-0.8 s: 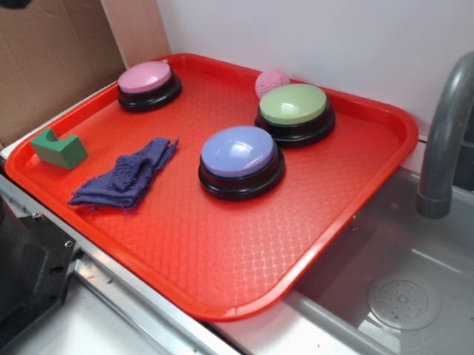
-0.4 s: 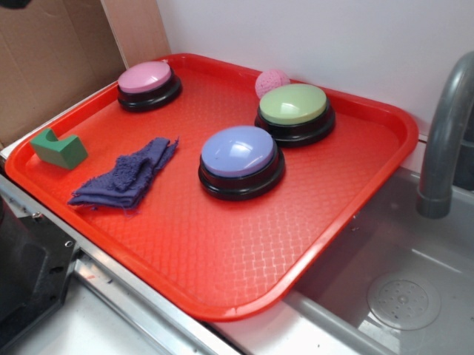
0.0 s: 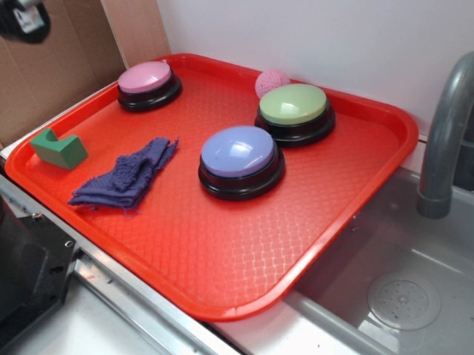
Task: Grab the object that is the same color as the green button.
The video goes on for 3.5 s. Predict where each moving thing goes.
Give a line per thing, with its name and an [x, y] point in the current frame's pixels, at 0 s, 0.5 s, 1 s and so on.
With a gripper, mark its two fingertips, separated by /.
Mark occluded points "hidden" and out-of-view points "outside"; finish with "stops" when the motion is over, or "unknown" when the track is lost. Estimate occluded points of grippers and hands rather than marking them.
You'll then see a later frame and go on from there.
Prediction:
green arch block: [59, 149] [59, 149] [59, 149] [59, 149] [60, 149] [61, 148] [68, 146] [74, 125]
robot's right gripper: outside/[41, 37] [8, 79]/[57, 73] [10, 124]/[63, 109] [23, 142]/[72, 118] [37, 155]/[81, 126] [46, 159]/[87, 132] [62, 146]/[87, 136] [86, 102]/[104, 101]

